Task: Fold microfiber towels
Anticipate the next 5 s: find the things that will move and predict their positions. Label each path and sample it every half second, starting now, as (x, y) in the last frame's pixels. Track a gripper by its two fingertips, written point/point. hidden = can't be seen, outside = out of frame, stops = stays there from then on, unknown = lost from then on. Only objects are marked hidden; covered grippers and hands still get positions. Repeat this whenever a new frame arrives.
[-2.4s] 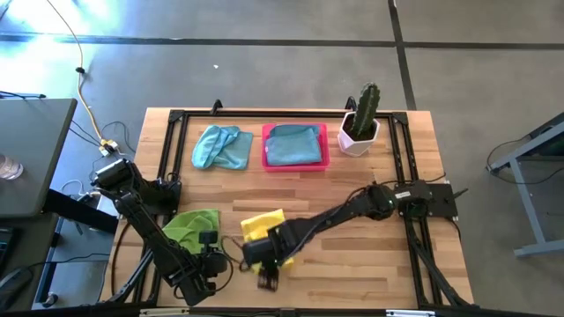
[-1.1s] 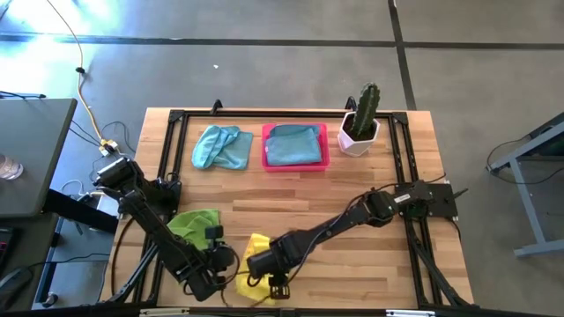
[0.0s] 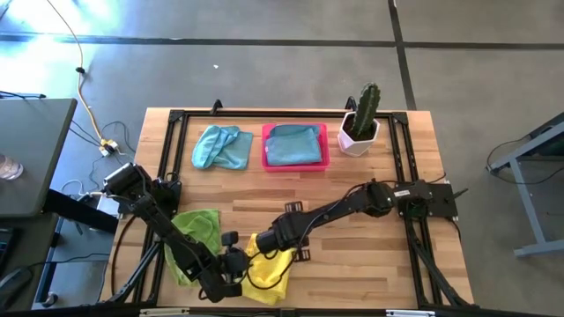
yellow microfiber towel: (267, 269) (267, 269) (271, 255) (276, 242) (278, 235) (280, 229) (278, 227) (277, 227) (272, 195) (252, 151) (260, 144)
robot's left gripper: (253, 260)/(253, 265) (252, 259)/(254, 264) (262, 240)/(264, 244) (280, 211)/(280, 215) (278, 221)/(278, 222) (266, 238)/(266, 238) (265, 233)/(265, 233) (263, 234)/(263, 234) (253, 235)/(253, 235) (241, 247)/(241, 247) (231, 250)/(231, 250)
robot's right gripper: (301, 235)/(300, 226) (296, 219)/(296, 210) (315, 220)/(317, 212) (302, 226)/(304, 219) (295, 211)/(300, 202) (288, 217)/(291, 207) (285, 222)/(287, 215) (286, 214)/(286, 214) (281, 183)/(281, 183) (262, 140)/(262, 140) (290, 106)/(290, 106)

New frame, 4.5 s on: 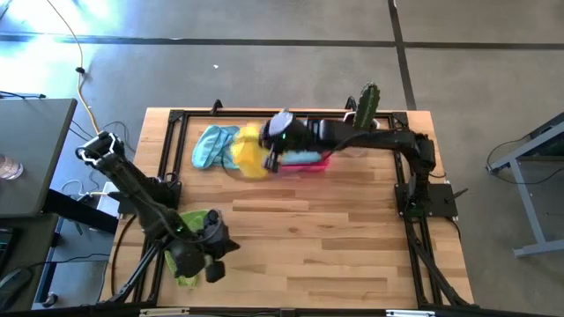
yellow microfiber towel: (252, 151) (260, 144) (268, 137) (277, 130) (279, 136) (281, 141) (286, 143) (290, 145) stops
robot's left gripper: (241, 247)/(241, 247) (231, 250)/(231, 250) (231, 250)/(231, 250) (229, 254)/(229, 254) (226, 255)/(226, 255) (222, 255)/(222, 255) (222, 255)/(222, 255) (222, 255)/(222, 255) (227, 249)/(227, 249) (236, 235)/(236, 235) (237, 233)/(237, 233)
robot's right gripper: (262, 140)/(262, 140) (290, 106)/(290, 106) (287, 119)/(287, 119) (276, 122)/(276, 122) (258, 121)/(258, 121) (293, 131)/(293, 131) (302, 138)/(302, 138) (303, 141)/(310, 136) (314, 150)/(321, 140) (316, 150)/(321, 139) (303, 146)/(308, 135)

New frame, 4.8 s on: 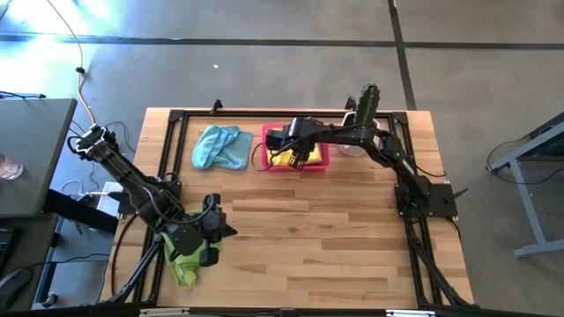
green microfiber towel: (193, 236) (193, 236) (193, 236) (193, 236) (203, 239) (213, 241) (219, 242) (222, 243) (222, 243) (238, 246) (258, 247)
robot's left gripper: (237, 233)/(237, 233) (237, 232)/(237, 232) (233, 229)/(233, 229) (211, 236)/(211, 236) (225, 251)/(225, 251) (262, 247)/(262, 247) (228, 236)/(226, 242) (214, 229)/(212, 239) (210, 227)/(210, 227) (236, 232)/(236, 232) (258, 235)/(258, 235)
robot's right gripper: (307, 150)/(312, 140) (304, 143)/(310, 131) (308, 153)/(313, 140) (307, 185)/(312, 174) (301, 204)/(306, 192) (295, 207)/(300, 195) (295, 212)/(300, 200) (297, 213)/(301, 200) (297, 213)/(301, 201) (297, 221)/(303, 209) (296, 247)/(297, 231)

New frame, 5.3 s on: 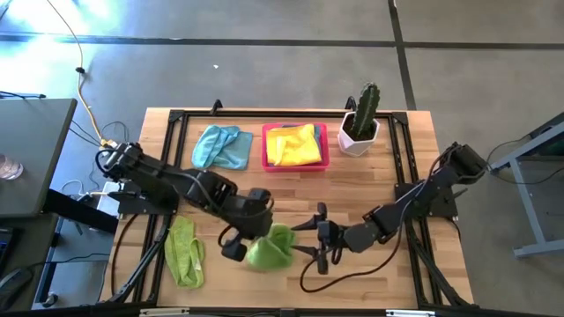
green microfiber towel: (271, 247) (278, 237) (275, 232) (276, 225) (274, 223) (273, 223) (278, 217) (285, 190) (291, 164) (291, 158) (286, 182)
robot's left gripper: (264, 235)/(264, 235) (271, 224)/(271, 224) (272, 217)/(272, 217) (269, 206)/(269, 206) (269, 202)/(269, 202) (254, 202)/(254, 202) (243, 222)/(243, 222) (241, 197)/(241, 197) (246, 147)/(246, 147) (245, 136)/(245, 136) (246, 193)/(246, 193)
robot's right gripper: (291, 246)/(292, 230) (286, 234)/(287, 219) (293, 253)/(289, 238) (291, 252)/(288, 238) (286, 244)/(286, 238) (295, 239)/(295, 239) (316, 223)/(316, 223) (333, 187)/(333, 187) (337, 153)/(337, 153) (341, 137)/(341, 137) (339, 190)/(339, 190)

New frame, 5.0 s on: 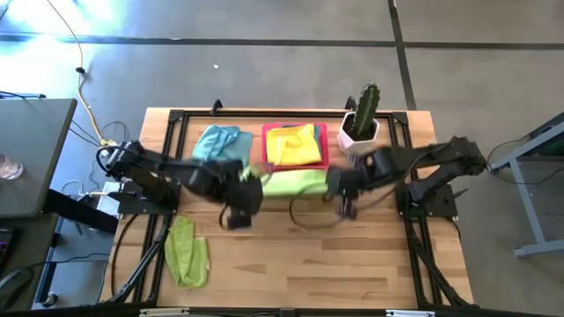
green microfiber towel: (286, 182) (283, 225) (282, 233) (283, 230) (284, 227) (284, 225) (284, 225) (284, 225) (283, 224) (284, 218) (283, 215)
robot's left gripper: (246, 193)/(246, 193) (243, 253)/(243, 253) (242, 258)/(242, 258) (249, 231)/(249, 231) (248, 217)/(248, 218) (248, 213)/(248, 213) (247, 208)/(246, 212) (248, 229)/(247, 234) (237, 240)/(236, 244) (224, 223)/(223, 227) (216, 215)/(215, 219)
robot's right gripper: (339, 190)/(339, 190) (328, 254)/(328, 254) (325, 246)/(325, 246) (319, 217)/(319, 217) (317, 213)/(317, 213) (318, 212)/(317, 209) (317, 221)/(317, 212) (319, 233)/(321, 224) stops

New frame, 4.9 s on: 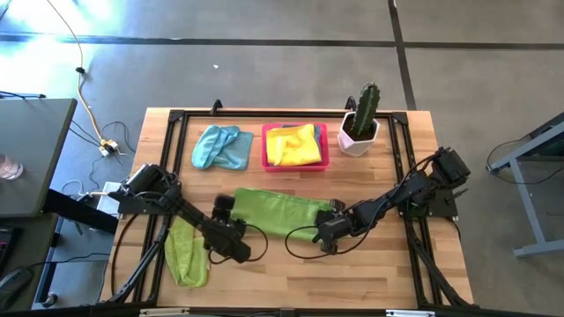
green microfiber towel: (283, 215) (283, 215) (283, 215) (283, 215) (283, 215) (284, 218) (285, 223) (285, 225) stops
robot's left gripper: (220, 211)/(219, 215) (235, 220)/(234, 224) (243, 202)/(243, 207) (253, 205)/(253, 210) (255, 214)/(255, 218) (252, 224)/(253, 227) (262, 237)/(262, 242) (250, 222)/(250, 226) (248, 227)/(248, 231) stops
robot's right gripper: (320, 233)/(322, 225) (320, 234)/(323, 226) (316, 225)/(319, 217) (315, 223)/(319, 215) (321, 228)/(325, 221) (337, 228)/(343, 222) (339, 230)/(346, 223) (335, 228)/(344, 220) (335, 226)/(344, 219) (329, 226)/(338, 220) (324, 225)/(329, 221)

